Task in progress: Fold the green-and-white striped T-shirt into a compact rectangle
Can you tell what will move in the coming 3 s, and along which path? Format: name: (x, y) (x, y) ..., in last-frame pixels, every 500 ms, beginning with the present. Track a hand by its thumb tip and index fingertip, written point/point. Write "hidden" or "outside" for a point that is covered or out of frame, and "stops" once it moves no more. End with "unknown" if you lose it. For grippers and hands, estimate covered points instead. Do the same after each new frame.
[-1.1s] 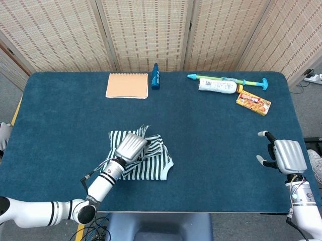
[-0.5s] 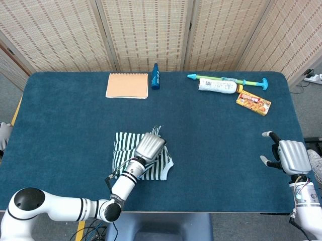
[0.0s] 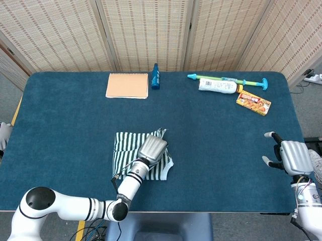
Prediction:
left robot hand: (165, 149)/(166, 144) (163, 155)/(176, 129) (144, 152)/(156, 124) (132, 161)/(145, 134) (129, 169)/(142, 142) (113, 165)/(123, 134) (87, 159)/(87, 126)

